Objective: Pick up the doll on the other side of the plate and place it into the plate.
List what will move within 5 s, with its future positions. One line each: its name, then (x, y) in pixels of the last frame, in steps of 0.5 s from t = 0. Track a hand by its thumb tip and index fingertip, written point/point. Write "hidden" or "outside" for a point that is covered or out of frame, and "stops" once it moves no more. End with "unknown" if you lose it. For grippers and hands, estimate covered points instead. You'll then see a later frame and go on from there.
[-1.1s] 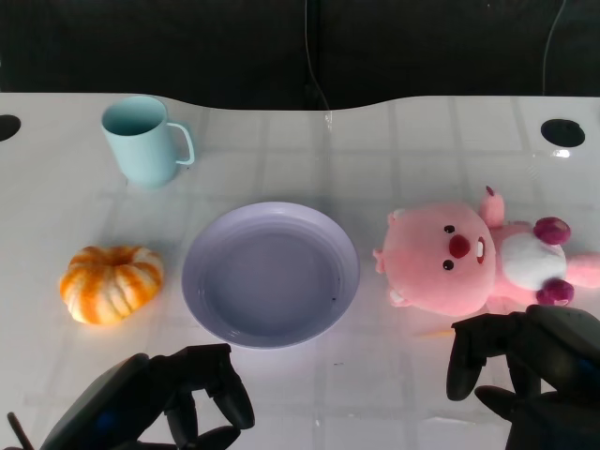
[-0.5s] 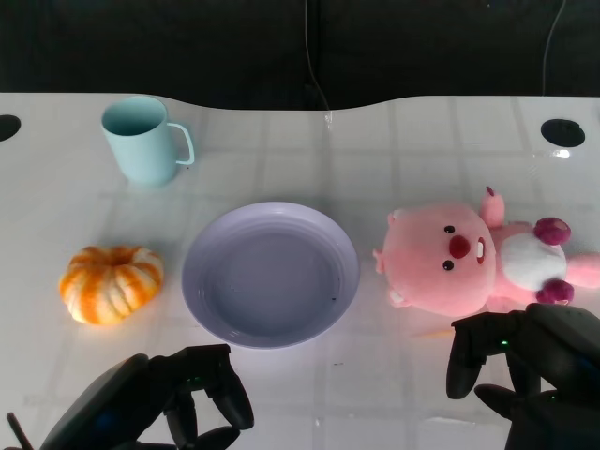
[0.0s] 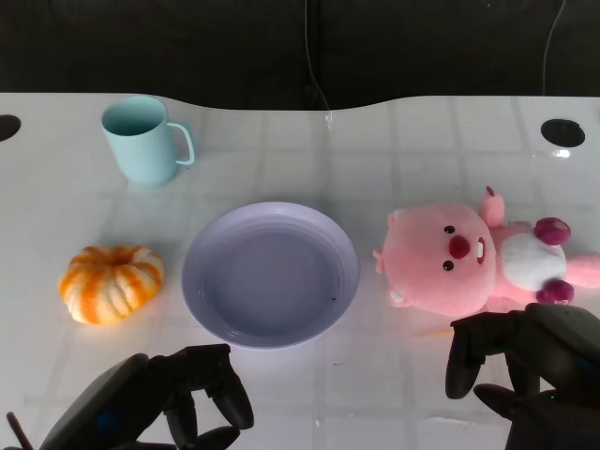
pink plush doll: (478, 260) (478, 260) (478, 260) (478, 260) (478, 254) (478, 247) (477, 238) (476, 229) (473, 214) (453, 178) (380, 165)
left robot hand: (237, 431)/(247, 425) (238, 432)/(248, 426) (238, 433)/(248, 426) (239, 434)/(249, 428) (240, 435)/(250, 429) (241, 436)/(251, 430) (240, 437)/(250, 431) (238, 438)/(249, 433) (236, 440)/(247, 435) (238, 444)/(248, 440) (248, 448)/(259, 445)
right robot hand: (475, 389)/(454, 395) (489, 358)/(463, 317) (503, 327)/(472, 240) (529, 306)/(507, 196) (528, 292)/(508, 201) (519, 278)/(499, 215) (514, 267)/(494, 216) (513, 259)/(493, 209) (511, 243)/(494, 195) (491, 200)/(479, 159) (418, 185)/(405, 142)

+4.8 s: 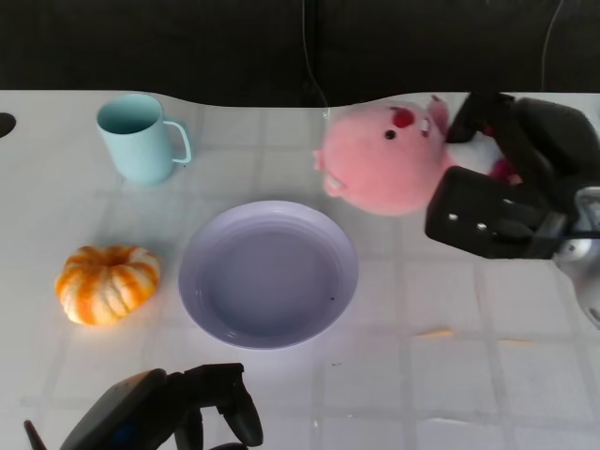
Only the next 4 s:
pink plush doll: (427, 160) (310, 172) (271, 224) (256, 245) stops
left robot hand: (245, 447)/(255, 442) (253, 448)/(265, 448) (262, 448)/(275, 448) (266, 448)/(279, 448) (264, 448)/(277, 448) (259, 448)/(272, 448) (254, 448)/(266, 448) stops
right robot hand: (462, 182)/(450, 140) (352, 189)/(337, 146) (310, 226)/(292, 190) (298, 254)/(269, 191) (318, 273)/(278, 183) (368, 300)/(328, 237) (425, 333)/(389, 317) (450, 366)/(420, 364) (474, 399)/(451, 411)

